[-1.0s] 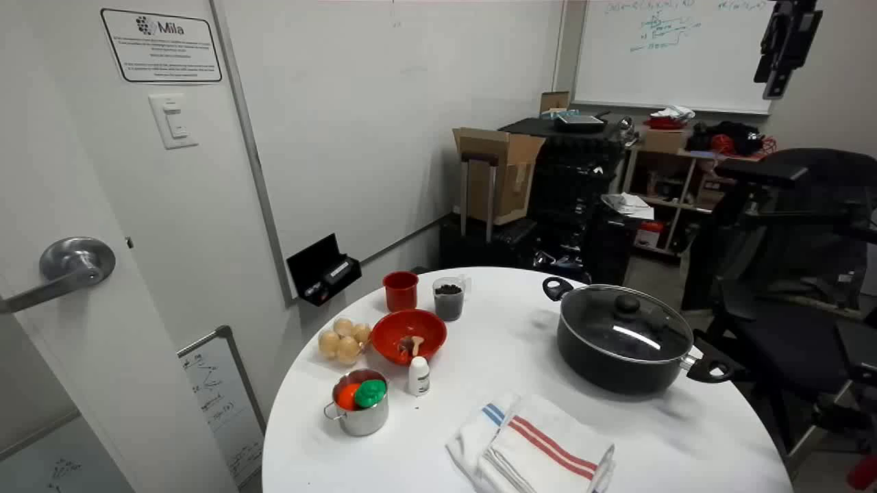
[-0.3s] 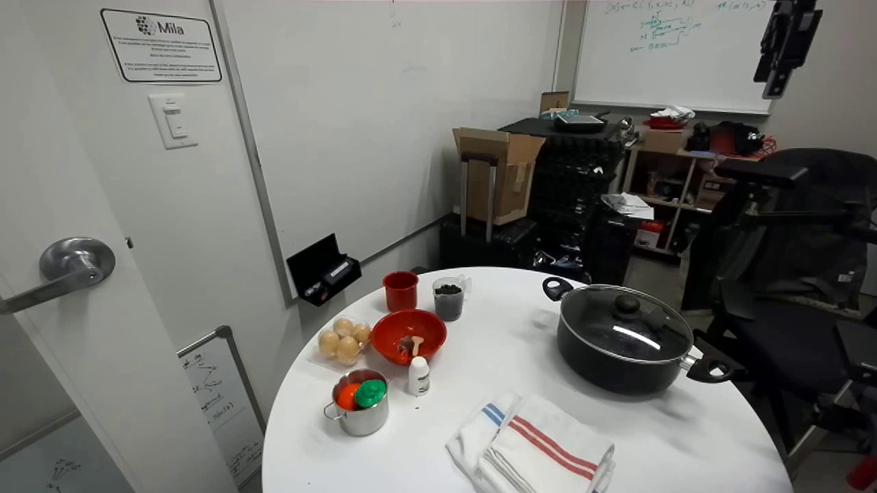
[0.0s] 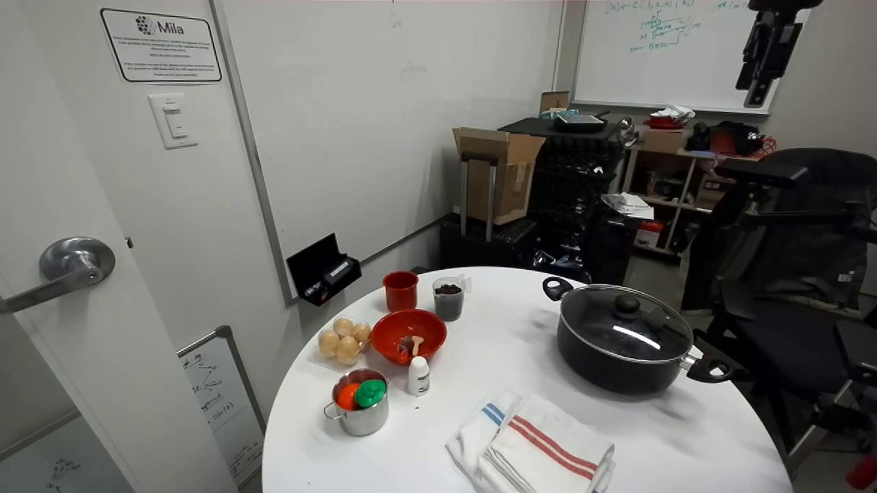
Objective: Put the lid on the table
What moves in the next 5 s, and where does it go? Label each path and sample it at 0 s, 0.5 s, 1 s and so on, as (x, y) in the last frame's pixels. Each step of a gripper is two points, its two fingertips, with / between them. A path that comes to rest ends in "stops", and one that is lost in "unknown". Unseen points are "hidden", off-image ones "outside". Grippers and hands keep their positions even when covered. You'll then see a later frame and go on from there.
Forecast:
glass lid with black knob: (625, 322) (625, 322) (625, 322) (625, 322) (625, 322) (625, 322) (625, 322) (625, 322) (625, 321) (626, 317) (620, 296)
gripper: (743, 88)/(751, 106) (688, 133)/(695, 151) (655, 186)/(660, 200) (639, 216)/(642, 230) (624, 241)/(621, 256) (623, 263)/(616, 281) (623, 286)/(613, 305) (631, 302)/(617, 321) (627, 301)/(618, 311) (627, 299)/(618, 309) (627, 277)/(618, 288)

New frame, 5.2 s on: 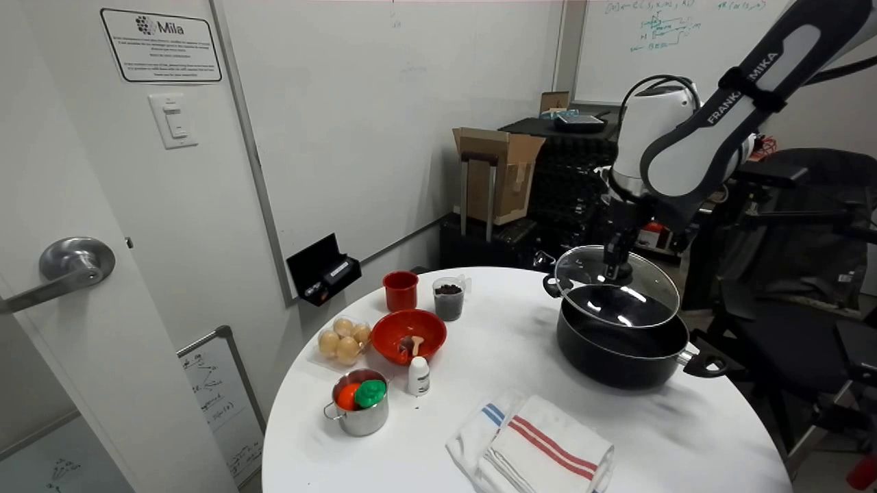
glass lid with black knob: (617, 285) (581, 257) (543, 247) (515, 268) (503, 305) (499, 338) (502, 367) (513, 382) (522, 392) stops
gripper: (620, 266)/(611, 277) (586, 234)/(580, 246) (541, 219)/(541, 233) (513, 245)/(522, 261) (495, 282)/(511, 297) (488, 316)/(505, 330) (492, 345)/(510, 359) (500, 359)/(519, 372) (509, 369)/(529, 381) stops

